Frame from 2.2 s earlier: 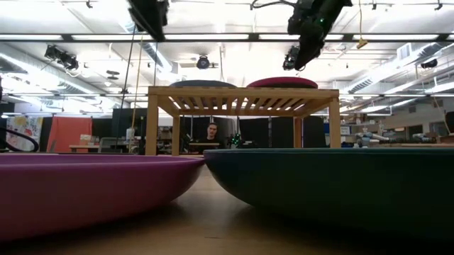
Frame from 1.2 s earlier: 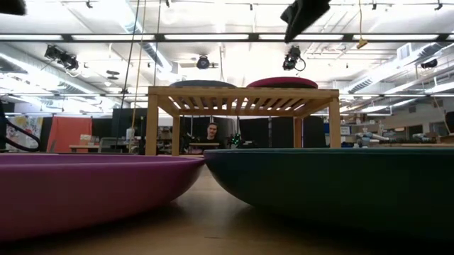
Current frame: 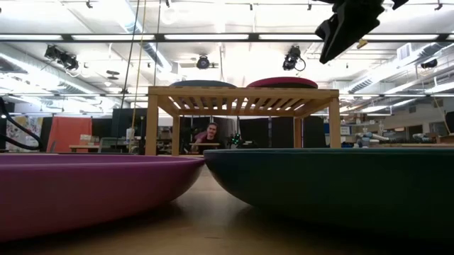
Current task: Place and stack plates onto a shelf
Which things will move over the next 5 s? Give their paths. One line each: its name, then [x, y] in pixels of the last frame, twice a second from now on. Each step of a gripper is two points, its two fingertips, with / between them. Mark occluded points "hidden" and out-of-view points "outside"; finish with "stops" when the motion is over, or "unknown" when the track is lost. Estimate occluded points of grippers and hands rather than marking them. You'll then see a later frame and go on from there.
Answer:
peach plate: [16, 160] [16, 160] [16, 160] [15, 154] [13, 132] [34, 104] [96, 77] [159, 51] [204, 56] [243, 46] [261, 28]
robot's left gripper: outside outside outside outside outside outside outside [121, 21]/[121, 21] [172, 37]/[172, 37] [212, 26]/[212, 26] [225, 25]/[225, 25]
robot's right gripper: [329, 59]/[324, 62] [329, 59]/[324, 62] [329, 59]/[324, 62] [329, 59]/[324, 62] [329, 59]/[324, 62] [329, 59]/[324, 62] [329, 59]/[324, 62] [330, 58]/[325, 62] [351, 56]/[345, 61] [385, 63]/[377, 69] [415, 76]/[406, 81]

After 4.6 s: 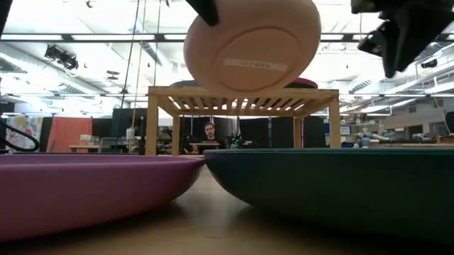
peach plate: [253, 41] [265, 23] [257, 15] [224, 50] [211, 68] [206, 76] [207, 78] [204, 84] stops
robot's left gripper: [217, 25]/[217, 25] [234, 14]/[234, 14] [235, 5]/[235, 5] [210, 45]/[210, 45] [202, 62]/[202, 62] [196, 76]/[196, 76] [199, 76]/[199, 76] [200, 75]/[198, 76] [201, 75]/[198, 76] [204, 75]/[202, 76] [206, 70]/[204, 72]
robot's right gripper: [399, 71]/[390, 77] [415, 76]/[406, 81] [407, 76]/[398, 81] [406, 76]/[397, 81] [405, 77]/[397, 81] [402, 77]/[394, 82] [402, 77]/[394, 82] [402, 77]/[394, 82] [402, 77]/[394, 82] [400, 77]/[392, 82] [398, 78]/[391, 82]

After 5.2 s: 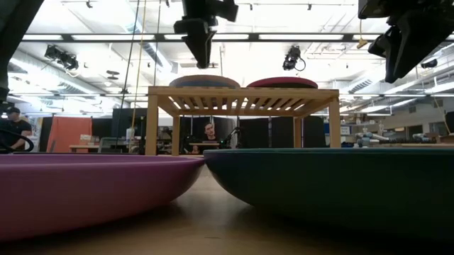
peach plate: [204, 84] [204, 84] [204, 84] [204, 84] [204, 84] [204, 84] [204, 84] [204, 84] [204, 84] [205, 84] [214, 83]
black plate: hidden hidden hidden hidden hidden hidden hidden hidden hidden [84, 150] [96, 130]
wooden slatted shelf: [243, 117] [243, 117] [243, 117] [243, 117] [243, 117] [243, 117] [243, 117] [243, 117] [243, 117] [243, 117] [255, 117]
robot's left gripper: [207, 64]/[205, 67] [209, 52]/[206, 55] [186, 45]/[185, 44] [138, 49]/[133, 47] [74, 107]/[69, 107] [72, 145]/[68, 149] [72, 158]/[68, 163] [70, 164]/[68, 168] [71, 166]/[70, 166] [80, 157]/[80, 158] [113, 107]/[113, 106]
robot's right gripper: [398, 78]/[390, 82] [395, 76]/[388, 80] [395, 76]/[388, 80] [394, 75]/[387, 79] [390, 71]/[383, 76] [389, 71]/[382, 75] [386, 68]/[379, 73] [385, 68]/[378, 73] [379, 68]/[373, 73] stops

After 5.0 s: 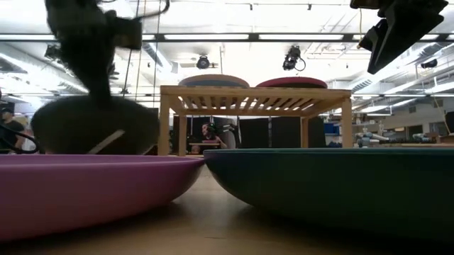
peach plate: [214, 83] [220, 83] stops
black plate: [96, 130] [120, 85] [145, 51] [175, 28] [189, 18] [188, 19] [183, 21] [185, 21] [184, 20] [183, 19] [189, 18]
wooden slatted shelf: [255, 117] [262, 117] stops
robot's left gripper: [113, 107]/[113, 106] [135, 41]/[135, 40] outside outside outside outside outside outside outside outside outside
robot's right gripper: [378, 68]/[372, 73] [378, 68]/[372, 72] [361, 50]/[354, 56] outside outside outside outside/[253, 2] outside outside/[255, 0] outside/[252, 1] outside

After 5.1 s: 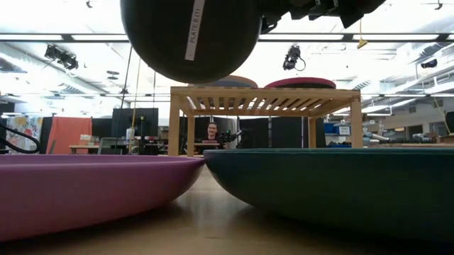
black plate: [191, 18] [201, 21] [211, 22] [218, 21] [240, 19] [262, 17] [283, 17] [302, 24] [302, 60] [298, 79] [296, 80]
robot's right gripper: outside outside outside outside outside outside outside [308, 15]/[308, 15] [304, 57]/[304, 57] [299, 76]/[299, 76] [299, 78]/[298, 78]

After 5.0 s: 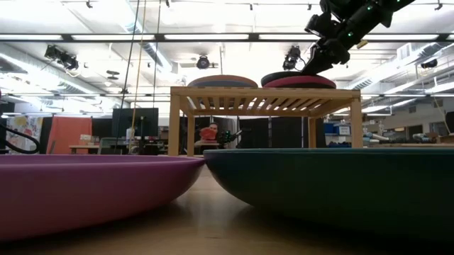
robot's left gripper: outside outside outside outside outside outside outside outside [198, 7]/outside [191, 65]/[189, 54] [167, 126]/[160, 119]
robot's right gripper: [299, 78]/[298, 78] [299, 78]/[298, 78] [299, 78]/[298, 78] [301, 72]/[300, 72] [300, 67]/[300, 67] [300, 67]/[300, 67] [301, 59]/[301, 60] [301, 24]/[299, 28] outside outside outside

